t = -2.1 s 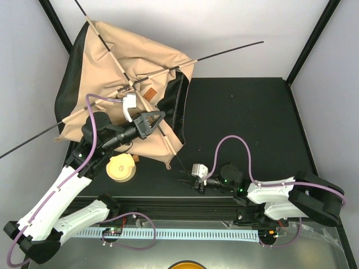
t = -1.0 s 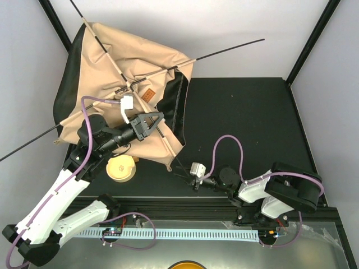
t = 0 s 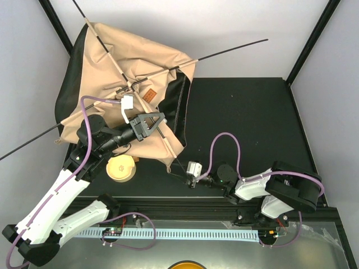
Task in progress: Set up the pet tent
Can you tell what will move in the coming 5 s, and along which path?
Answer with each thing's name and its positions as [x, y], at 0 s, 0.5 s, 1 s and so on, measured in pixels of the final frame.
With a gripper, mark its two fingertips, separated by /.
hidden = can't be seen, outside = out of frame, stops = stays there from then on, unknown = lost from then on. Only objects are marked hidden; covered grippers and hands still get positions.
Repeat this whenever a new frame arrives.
beige fabric pet tent with poles: [125, 94] [126, 94] [126, 94] [126, 94] [124, 94] [125, 93] [133, 90] [142, 87] [146, 87] [141, 88] [138, 88]
left gripper: [164, 115]/[163, 117] [164, 115]/[163, 117] [164, 115]/[163, 117] [164, 115]/[163, 117] [164, 115]/[162, 117] [165, 115]/[163, 117] [168, 116]/[168, 118] stops
right gripper: [173, 164]/[169, 173] [172, 166]/[168, 175] [172, 168]/[169, 173] [172, 167]/[169, 174] [172, 168]/[170, 172] [174, 171]/[173, 172] [177, 173]/[176, 175] stops

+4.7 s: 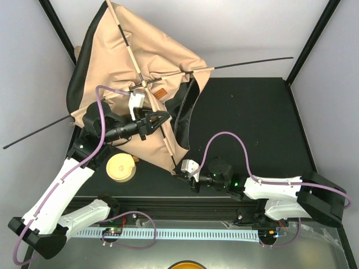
beige fabric pet tent with poles: [137, 88] [140, 87] [144, 87] [146, 87] [148, 90] [151, 107] [150, 119] [145, 122] [148, 122] [151, 122] [156, 121]
left gripper: [169, 114]/[169, 117] [170, 116]/[170, 118] [171, 117]/[171, 120] [171, 118]/[171, 121] [171, 121]/[171, 124] [173, 134]/[174, 137] [174, 143]/[175, 145] [174, 142]/[176, 145] [176, 143]/[177, 145] [179, 145]/[180, 147] [181, 147]/[183, 149]
right gripper: [175, 174]/[174, 176] [175, 175]/[174, 177] [175, 176]/[174, 177] [175, 176]/[175, 178] [176, 177]/[175, 179] [178, 179]/[178, 181] [179, 180]/[178, 182] [176, 177]/[175, 180] [177, 175]/[175, 177] [180, 172]/[178, 175] [184, 169]/[181, 175]

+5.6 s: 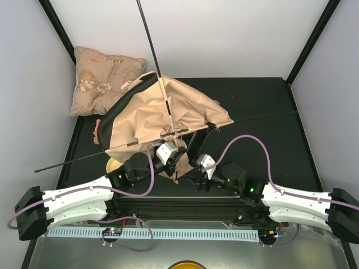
beige fabric pet tent with poles: [161, 119] [157, 118] [146, 119] [139, 118] [136, 116] [133, 115] [137, 115] [142, 115] [143, 117] [147, 121] [154, 122]
left gripper: [185, 149]/[186, 151] [181, 144]/[182, 146] [170, 135]/[172, 137] [165, 128]/[167, 130] [163, 127]/[165, 128] [161, 126]/[163, 127] [162, 127]/[165, 129] [164, 130]/[166, 132] [166, 134]/[168, 136] [172, 139]/[173, 142] [177, 143]/[179, 145]
right gripper: [189, 166]/[184, 176] [181, 153]/[177, 161] [172, 139]/[171, 148] [167, 128]/[166, 138] [161, 124]/[162, 133] [156, 122]/[158, 129] [160, 125]/[161, 134] [170, 133]/[169, 143] [181, 136]/[176, 145] [185, 119]/[178, 129] [179, 103]/[172, 114]

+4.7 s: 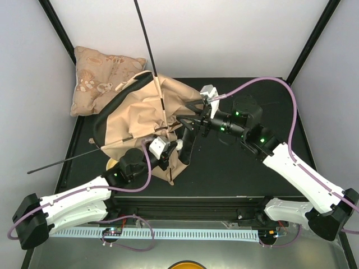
beige fabric pet tent with poles: [150, 122] [156, 122] [159, 121] [160, 116] [162, 113] [163, 111] [160, 107] [163, 105] [171, 108] [173, 109] [179, 106]
left gripper: [175, 142]/[177, 144] [179, 144]/[180, 146] [181, 145]/[182, 147] [180, 143]/[182, 145] [181, 141]/[182, 143] [181, 136]/[183, 141] [175, 132]/[178, 135] [181, 132]/[184, 136] [183, 133]/[185, 137] [182, 133]/[184, 137] [178, 130]/[180, 135]
right gripper: [186, 104]/[177, 117] [174, 103]/[169, 112] [170, 104]/[169, 107] [168, 108]/[168, 111] [167, 110]/[166, 113] [167, 108]/[166, 111] [168, 103]/[167, 106] [171, 101]/[170, 103] [174, 99]/[173, 102] [173, 101]/[172, 103] [190, 107]/[183, 114]

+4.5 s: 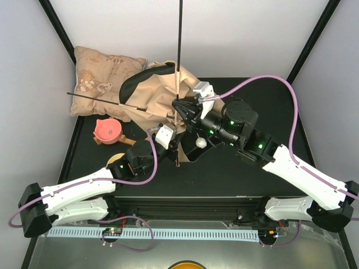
beige fabric pet tent with poles: [173, 109] [179, 106] [165, 93] [162, 93] [159, 91] [158, 90] [159, 96] [159, 100] [159, 101] [161, 102] [163, 105]
left gripper: [182, 133]/[183, 137] [177, 130]/[180, 134] [166, 121]/[168, 125] [158, 119]/[161, 123] [159, 117]/[162, 120] [161, 117]/[164, 119] [161, 122]/[163, 125] [161, 125]/[164, 127] [161, 126]/[164, 128] [163, 128]/[166, 130] [166, 130]/[168, 133]
right gripper: [173, 101]/[172, 104] [191, 107]/[184, 115] [207, 120]/[199, 128] [215, 115]/[205, 125] [216, 106]/[206, 117] [218, 106]/[207, 118] [220, 105]/[205, 117] [217, 107]/[201, 120] [217, 107]/[203, 122] [210, 90]/[198, 107] [199, 68]/[190, 86]

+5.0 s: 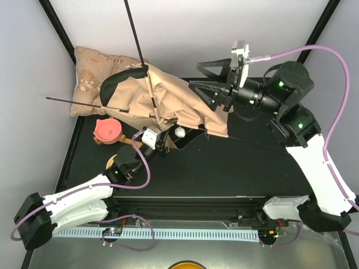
beige fabric pet tent with poles: [163, 105] [176, 111] [181, 113] [182, 114] [182, 113] [188, 109] [191, 108] [193, 108] [195, 107] stops
left gripper: [166, 131]/[168, 133] [174, 134]/[175, 137] [177, 136]/[178, 138] [178, 137]/[179, 139] [178, 137]/[180, 139] [179, 138]/[180, 141] [174, 142]/[175, 144] [167, 146]/[169, 148] [161, 150]/[163, 152] [161, 152]/[163, 154] [165, 154]/[166, 156]
right gripper: [197, 66]/[189, 84] [180, 68]/[173, 87] [181, 73]/[173, 93] [195, 77]/[182, 101] [185, 84]/[180, 92] [198, 76]/[196, 78] [208, 68]/[206, 71] [215, 63]/[213, 65] [222, 58]/[220, 60] [227, 54]/[226, 57] [227, 55]/[225, 57]

